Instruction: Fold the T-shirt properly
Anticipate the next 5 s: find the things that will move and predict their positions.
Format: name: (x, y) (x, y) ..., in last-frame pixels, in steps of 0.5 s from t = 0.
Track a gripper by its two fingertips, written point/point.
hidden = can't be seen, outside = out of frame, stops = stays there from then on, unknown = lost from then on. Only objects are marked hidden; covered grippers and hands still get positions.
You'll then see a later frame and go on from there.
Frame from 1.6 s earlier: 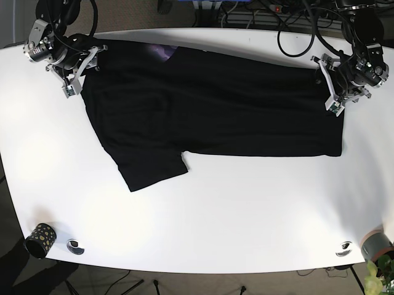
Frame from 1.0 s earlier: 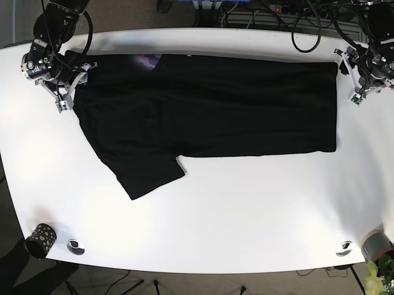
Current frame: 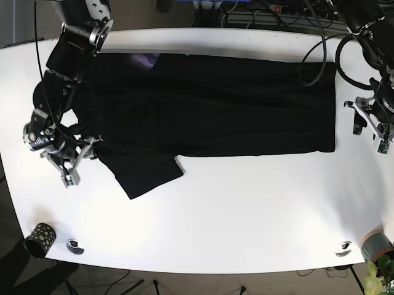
black T-shirt with sun print: (191, 110) (191, 110) (191, 110) (191, 110) (191, 110) (191, 111) (197, 126) (202, 114) (199, 103) (192, 99) (192, 99)
robot's left gripper: (375, 139)/(357, 134) (370, 144)/(353, 139) (378, 148)/(351, 148) (350, 153)/(326, 155) (341, 147)/(319, 147) (320, 145)/(319, 145) (328, 158)/(328, 158) (333, 147)/(333, 147) (338, 139)/(337, 138) (345, 136)/(324, 128) (333, 154)/(313, 143)
robot's right gripper: (89, 153)/(73, 156) (105, 157)/(91, 157) (117, 154)/(108, 155) (113, 154)/(111, 154) (113, 154)/(111, 155) (110, 160)/(108, 160) (99, 162)/(97, 163) (92, 139)/(90, 139) (89, 102)/(87, 103) (101, 86)/(76, 92) (99, 124)/(74, 128)

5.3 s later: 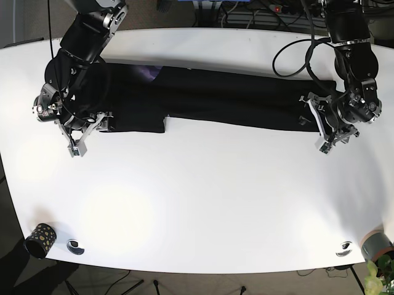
black T-shirt with sun print: (192, 99) (192, 97) (188, 99) (195, 94) (195, 95) (197, 100) (200, 111) (202, 117) stops
robot's left gripper: (321, 137)/(301, 124) (322, 120)/(303, 108) (323, 120)/(304, 109) (322, 120)/(304, 109) (321, 142)/(300, 130) (309, 121)/(290, 107) (309, 133)/(290, 121) (345, 140)/(321, 134) (339, 122)/(317, 121) (328, 123)/(311, 121) (322, 126)/(317, 125)
robot's right gripper: (110, 127)/(89, 129) (112, 125)/(109, 126) (89, 128)/(88, 128) (86, 96)/(85, 96) (105, 95)/(75, 102) (124, 84)/(96, 91) (123, 112)/(97, 117) stops

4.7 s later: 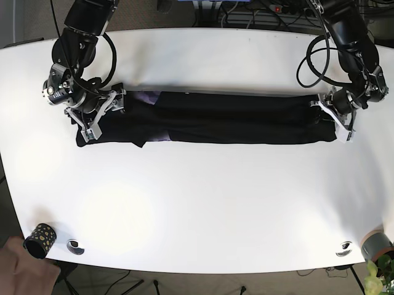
black T-shirt with sun print: (202, 118) (202, 116) (202, 115) (204, 114) (204, 115) (199, 116) (193, 117) (188, 118) (183, 119) (178, 119) (178, 119)
robot's left gripper: (315, 123)/(311, 122) (317, 133)/(312, 131) (317, 111)/(308, 108) (340, 108)/(323, 106) (341, 108)/(326, 110) (323, 119)/(311, 120) (327, 125)/(324, 124) (283, 128)/(279, 125) (222, 123)/(219, 120) (209, 124)/(206, 121) (189, 123)/(177, 104)

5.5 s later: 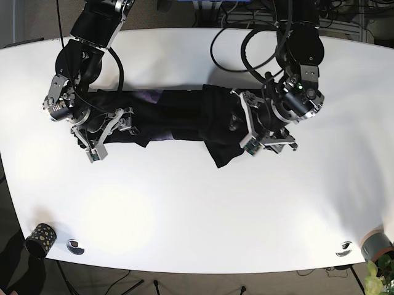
black T-shirt with sun print: (177, 119) (177, 119) (175, 116) (175, 116) (172, 117) (170, 117) (169, 118) (169, 119) (169, 120) (171, 120) (172, 121)
robot's left gripper: (247, 145)/(230, 128) (268, 139)/(250, 125) (265, 120)/(249, 107) (266, 119)/(249, 106) (267, 124)/(250, 111) (274, 137)/(256, 125) (273, 141)/(256, 129) (265, 168)/(246, 156) (259, 168)/(240, 156) (251, 160)/(234, 149) (254, 149)/(237, 139)
robot's right gripper: (134, 131)/(106, 138) (177, 152)/(152, 160) (218, 158)/(195, 161) (221, 152)/(209, 154) (210, 157)/(209, 157) (174, 135)/(174, 135) (168, 116)/(159, 119) (121, 125)/(97, 129) (71, 108)/(51, 102) (82, 106)/(66, 99) (108, 115)/(93, 110)

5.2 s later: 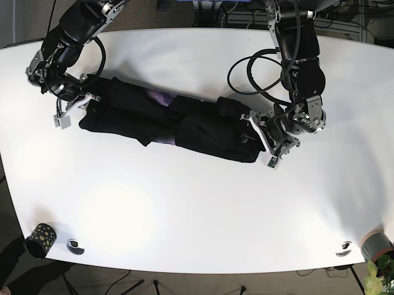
black T-shirt with sun print: (173, 121) (161, 124) (169, 133) (176, 133) (182, 130) (188, 128) (193, 126) (191, 124) (191, 128) (193, 130) (197, 135)
robot's left gripper: (260, 148)/(243, 139) (248, 144)/(231, 137) (229, 138)/(213, 132) (211, 133)/(196, 128) (211, 133)/(197, 128) (237, 131)/(223, 124) (305, 145)/(290, 137) (267, 156)/(253, 144) (205, 148)/(194, 133) (217, 150)/(206, 138) (242, 162)/(228, 150)
robot's right gripper: (104, 112)/(98, 110) (91, 120)/(90, 120) (118, 138)/(116, 138) (175, 142)/(173, 142) (184, 146)/(172, 150) (179, 141)/(155, 153) (192, 113)/(177, 124) (199, 112)/(190, 117) (151, 144)/(143, 148) (147, 134)/(139, 137) (142, 160)/(133, 165)

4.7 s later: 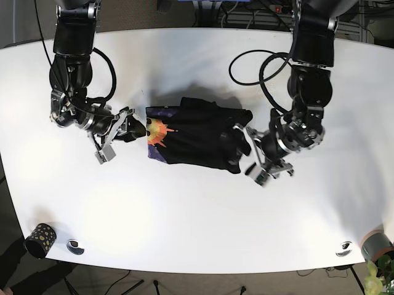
black T-shirt with sun print: (197, 135) (197, 135) (198, 134) (233, 153) (247, 161) (253, 161) (268, 153) (285, 137) (288, 133) (288, 129) (334, 139)
robot's left gripper: (241, 167)/(229, 156) (237, 152)/(223, 139) (216, 131)/(205, 119) (264, 158)/(253, 147) (272, 170)/(260, 157) (271, 146)/(257, 134) (292, 156)/(277, 145) (306, 171)/(290, 162) (294, 169)/(268, 158) (294, 134)/(270, 125) (334, 135)/(313, 127)
robot's right gripper: (143, 134)/(135, 138) (141, 172)/(132, 176) (156, 165)/(147, 168) (157, 129)/(147, 134) (172, 167)/(163, 172) (195, 178)/(186, 182) (219, 148)/(211, 154) (255, 107)/(248, 117) (217, 134)/(208, 141) (199, 140)/(190, 146) (197, 140)/(188, 147)

